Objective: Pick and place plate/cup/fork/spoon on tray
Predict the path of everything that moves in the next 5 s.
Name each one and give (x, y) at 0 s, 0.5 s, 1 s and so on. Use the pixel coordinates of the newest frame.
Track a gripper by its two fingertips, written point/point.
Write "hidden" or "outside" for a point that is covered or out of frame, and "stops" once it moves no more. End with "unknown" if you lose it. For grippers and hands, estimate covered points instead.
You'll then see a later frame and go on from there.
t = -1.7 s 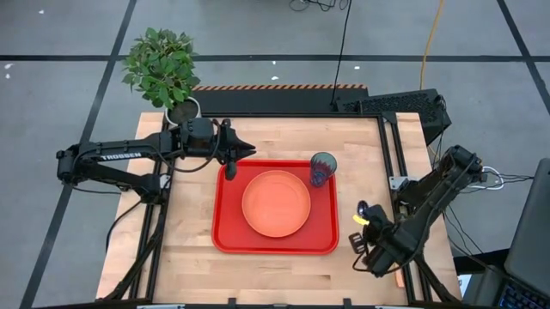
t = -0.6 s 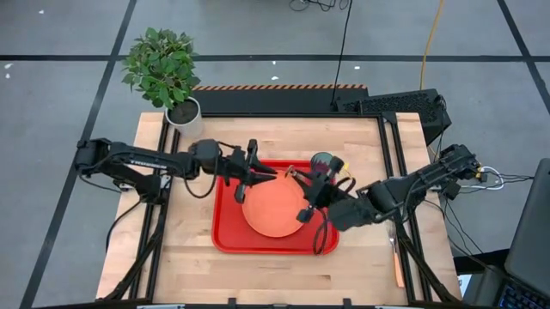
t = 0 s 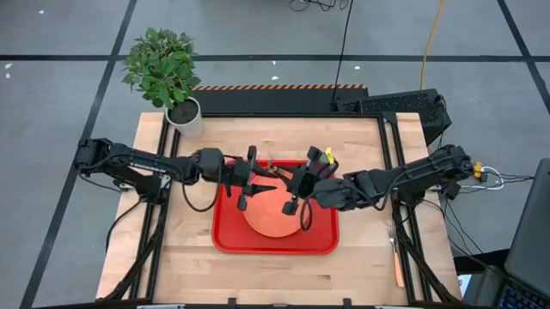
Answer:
spoon with orange handle: (271, 167) (268, 167) (266, 167) (266, 165) (266, 164) (267, 164) (270, 162) (266, 160) (261, 172) (258, 173) (255, 178)
translucent blue cup: (322, 168) (322, 168) (322, 168) (322, 168) (322, 168) (322, 168) (322, 168) (322, 168) (322, 168) (317, 165) (312, 163)
robot's left gripper: (278, 177)/(276, 187) (279, 168)/(277, 187) (278, 170)/(278, 179) (278, 171)/(277, 175) (278, 171)/(277, 175) (277, 172)/(277, 174) (277, 169)/(277, 170) (270, 170)/(270, 171) (260, 192)/(260, 193) (257, 190)/(258, 190) (254, 194)/(254, 195)
robot's right gripper: (275, 167)/(276, 165) (273, 170)/(274, 168) (270, 171)/(270, 169) (270, 169)/(271, 167) (270, 166)/(271, 165) (268, 171)/(273, 160) (272, 168)/(279, 155) (300, 161)/(310, 150) (318, 181)/(324, 171) (323, 187)/(327, 175) (323, 185)/(328, 174)

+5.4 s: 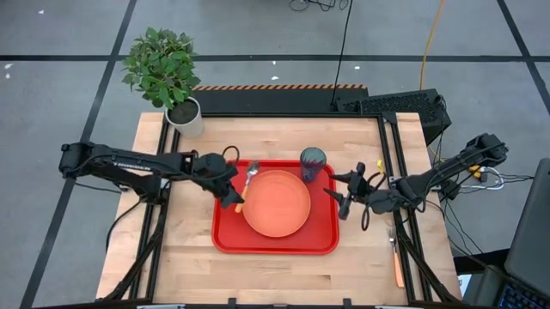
spoon with orange handle: (246, 186) (237, 192) (230, 198) (226, 207) (225, 213) stops
robot's left gripper: (243, 201)/(243, 202) (237, 204)/(237, 204) (227, 214)/(228, 214) (222, 225)/(223, 225) (226, 229)/(227, 228) (224, 228)/(227, 228) (220, 237)/(226, 235) (240, 206)/(240, 206) (246, 160)/(246, 170) (244, 142)/(246, 152) (238, 126)/(242, 136)
robot's right gripper: (324, 187)/(329, 175) (324, 189)/(329, 177) (324, 188)/(329, 176) (324, 188)/(329, 175) (324, 187)/(329, 175) (324, 187)/(329, 175) (324, 188)/(329, 175) (325, 183)/(331, 171) (320, 175)/(325, 164) (314, 168)/(317, 157) (319, 175)/(319, 164)

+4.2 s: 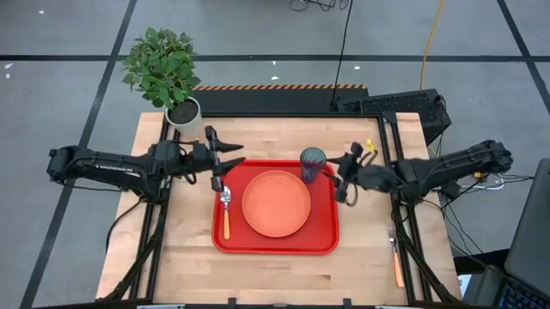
translucent blue cup: (312, 163) hidden hidden hidden hidden hidden hidden (324, 163) stops
robot's left gripper: (244, 148)/(246, 158) (243, 136)/(246, 147) (234, 122)/(238, 132) stops
robot's right gripper: (321, 171)/(325, 160) (316, 174)/(317, 163) (317, 177)/(317, 166) (314, 176)/(314, 166) (315, 171)/(315, 171) (322, 169)/(322, 169) (323, 167)/(323, 167) stops

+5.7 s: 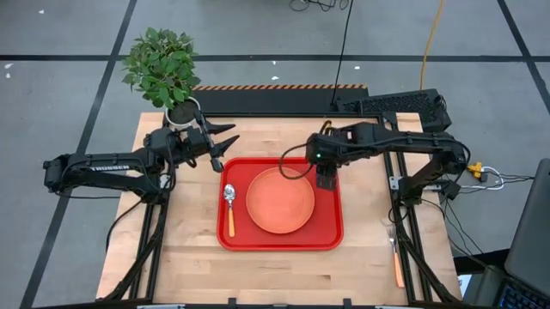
robot's right gripper: (318, 167)/(319, 159) (302, 209)/(302, 200) (306, 223)/(305, 215) (306, 221)/(305, 215) (306, 223)/(305, 218) (306, 223)/(305, 218) (305, 224)/(304, 218) (307, 224)/(306, 219) (306, 222)/(305, 217) (305, 219)/(304, 213) (307, 224)/(306, 219)

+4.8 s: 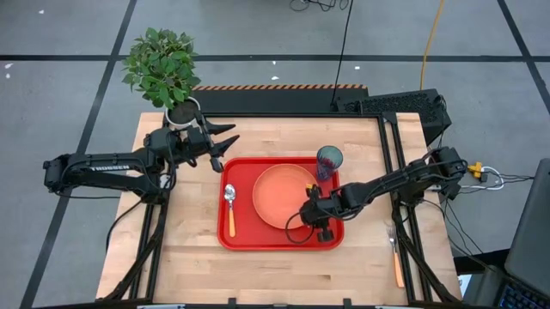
robot's right gripper: (306, 221)/(305, 216) (308, 224)/(307, 219) (309, 227)/(308, 222) (306, 229)/(305, 224) (299, 216)/(299, 210) (297, 211)/(297, 211) (295, 216)/(295, 216) (296, 218)/(296, 218) (296, 223)/(296, 223) (294, 226)/(294, 226) (291, 217)/(291, 217)

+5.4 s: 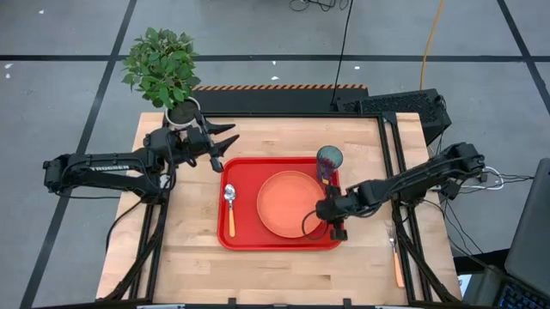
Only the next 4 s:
robot's left gripper: (235, 125)/(239, 135) (235, 125)/(239, 135) (235, 125)/(239, 135) (235, 125)/(239, 135) (238, 130)/(241, 140) (237, 128)/(241, 138) (236, 124)/(239, 134) (239, 135)/(242, 145) (240, 139)/(243, 149)
robot's right gripper: (321, 218)/(321, 218) (325, 216)/(325, 216) (323, 205)/(323, 205) (324, 206)/(324, 206) (340, 216)/(340, 216) (365, 241)/(365, 241) (372, 244)/(373, 244) (374, 248)/(378, 247) (392, 254)/(396, 253)

